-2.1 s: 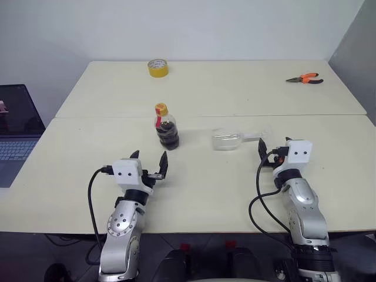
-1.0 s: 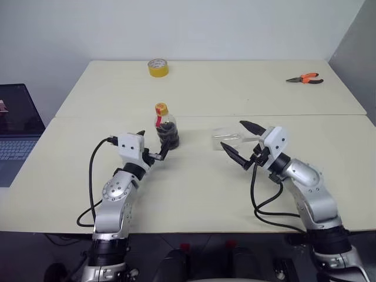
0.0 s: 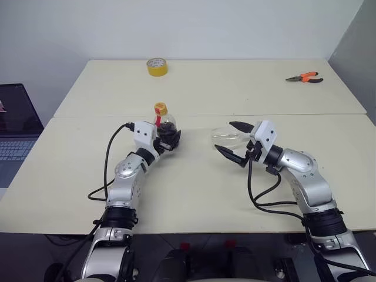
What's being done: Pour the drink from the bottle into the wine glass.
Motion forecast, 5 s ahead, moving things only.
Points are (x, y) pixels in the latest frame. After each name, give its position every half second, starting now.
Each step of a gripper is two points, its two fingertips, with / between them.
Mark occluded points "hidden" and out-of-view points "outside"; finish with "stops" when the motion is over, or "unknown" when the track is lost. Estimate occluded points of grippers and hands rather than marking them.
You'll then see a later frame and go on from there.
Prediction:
plastic bottle of dark drink: (167, 129) (170, 129) (184, 135) (189, 139) (191, 141) (189, 140) (186, 140) (186, 140) (186, 140) (189, 145) (192, 149)
yellow bottle cap: (161, 109) (165, 110) (182, 115) (188, 120) (190, 121) (188, 120) (186, 120) (185, 120) (185, 120) (187, 127) (189, 134)
left gripper: (157, 124)/(180, 130) (163, 126)/(181, 131) (177, 132)/(196, 137) (182, 136)/(200, 142) (183, 137)/(201, 143) (181, 136)/(199, 143) (178, 137)/(197, 143) (178, 137)/(196, 143) (177, 137)/(196, 143) (181, 140)/(199, 147) (186, 143)/(202, 151)
right gripper: (214, 145)/(229, 122) (208, 137)/(224, 114) (181, 112)/(199, 90) (175, 117)/(194, 99) (173, 121)/(193, 106) (179, 127)/(199, 112) (179, 128)/(198, 114) (178, 124)/(191, 114) (177, 121)/(186, 115) (180, 130)/(185, 121) (184, 139)/(185, 127)

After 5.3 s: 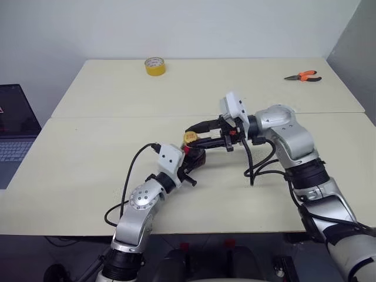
plastic bottle of dark drink: (193, 152) (190, 150) (190, 149) (190, 149) (190, 148) (189, 148) (189, 148) (190, 148) (190, 148) (188, 149) (186, 150)
yellow bottle cap: (190, 138) (186, 135) (185, 134) (186, 133) (185, 132) (185, 133) (185, 133) (187, 132) (187, 132) stops
left gripper: (188, 145)/(204, 153) (184, 143)/(202, 150) (184, 142)/(201, 150) (184, 142)/(201, 150) (184, 142)/(201, 149) (184, 142)/(201, 149) (184, 142)/(201, 149) (184, 142)/(201, 149) (184, 142)/(201, 149) (181, 143)/(199, 150) (179, 144)/(196, 150)
right gripper: (186, 145)/(185, 131) (181, 141)/(181, 128) (182, 141)/(183, 124) (185, 132)/(191, 107) (167, 124)/(183, 101) (157, 128)/(176, 106) (160, 129)/(180, 108) (166, 129)/(186, 109) (173, 130)/(192, 112) (182, 134)/(199, 115) (190, 137)/(207, 118)

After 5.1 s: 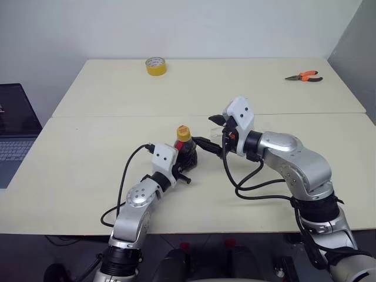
right gripper: (192, 137)/(208, 118) (180, 136)/(197, 117) (168, 133)/(187, 116) (166, 133)/(186, 117) (167, 132)/(187, 118) (171, 133)/(191, 118) (174, 134)/(193, 119) (177, 135)/(196, 120) (177, 137)/(195, 122) (182, 132)/(187, 127) (181, 131)/(187, 125)

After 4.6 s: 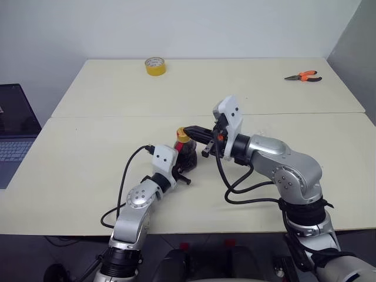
plastic bottle of dark drink: (185, 151) (185, 151) (185, 151) (185, 151) (187, 151) (189, 151) (191, 153) (188, 152) (185, 152) (161, 141) (131, 128)
yellow bottle cap: (183, 135) (183, 135) (183, 134) (184, 134) (186, 133) (189, 134) (194, 135) (200, 129) (206, 124) (235, 122) (283, 129)
left gripper: (177, 145)/(196, 152) (177, 145)/(196, 152) (177, 145)/(196, 152) (178, 145)/(196, 152) (180, 144)/(197, 151) (182, 145)/(199, 152) (185, 146)/(202, 154) (181, 146)/(198, 154) (176, 146)/(195, 153) (153, 137)/(173, 142) (121, 127)/(142, 130)
right gripper: (183, 130)/(186, 128) (178, 130)/(187, 121) (168, 130)/(186, 114) (169, 131)/(182, 120) (171, 132)/(177, 124) (175, 138)/(177, 126) (181, 140)/(182, 128) (187, 135)/(188, 123) (193, 130)/(193, 118) (221, 125)/(224, 116) (271, 128)/(277, 122)

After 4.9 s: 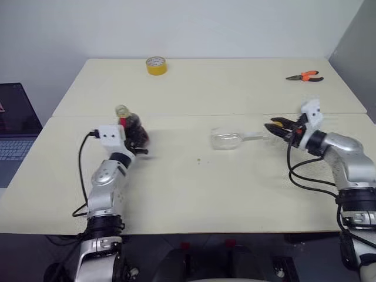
yellow bottle cap: (277, 126) (305, 144) (309, 147) (307, 148) (310, 150) (311, 149) (311, 149) hidden hidden (310, 148) (310, 148)
clear wine glass: (238, 138) (238, 138) (236, 138) (235, 138) (238, 138) (238, 138) (238, 138) (236, 133) (234, 129) (203, 110) (191, 115)
left gripper: (122, 127)/(143, 130) (119, 128)/(139, 130) (115, 133)/(142, 137) (114, 140)/(141, 142) (119, 164)/(145, 163) (179, 159)/(199, 173) (179, 161)/(199, 176) (176, 156)/(197, 171) (173, 151)/(195, 166) stops
right gripper: (264, 125)/(271, 119) (295, 143)/(304, 138) (299, 146)/(311, 140) (294, 142)/(316, 137) (283, 123)/(305, 108) (250, 130)/(257, 106) (246, 143)/(250, 125) (244, 137)/(246, 126) (242, 132)/(243, 127) (211, 123)/(216, 119) (196, 129)/(200, 125)

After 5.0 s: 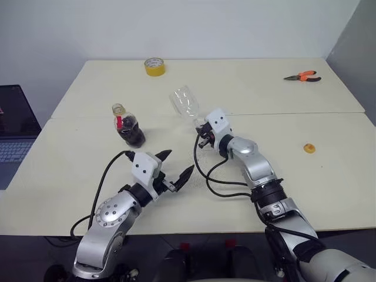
plastic bottle of dark drink: (129, 127) (129, 127) (130, 127) (131, 127) (130, 127) (130, 127) (130, 126) (132, 125) (133, 124) (134, 123) (136, 122)
clear wine glass: (191, 115) (192, 116) (201, 120) (210, 123) (212, 124) (213, 123) (213, 122) (215, 122) stops
left gripper: (172, 150)/(194, 164) (172, 150)/(194, 166) (172, 150)/(194, 165) (173, 149)/(194, 164) (172, 149)/(193, 164) (160, 147)/(182, 160) (133, 149)/(158, 155) (120, 140)/(147, 144) (115, 134)/(142, 138) (115, 129)/(141, 132) (121, 124)/(144, 126)
right gripper: (196, 129)/(200, 125) (197, 131)/(202, 127) (201, 136)/(207, 132) (206, 140)/(212, 137) (204, 152)/(221, 139) (224, 150)/(240, 136) (246, 163)/(255, 140) (233, 148)/(242, 121) (222, 141)/(232, 115) (217, 138)/(227, 112) (216, 137)/(227, 111)

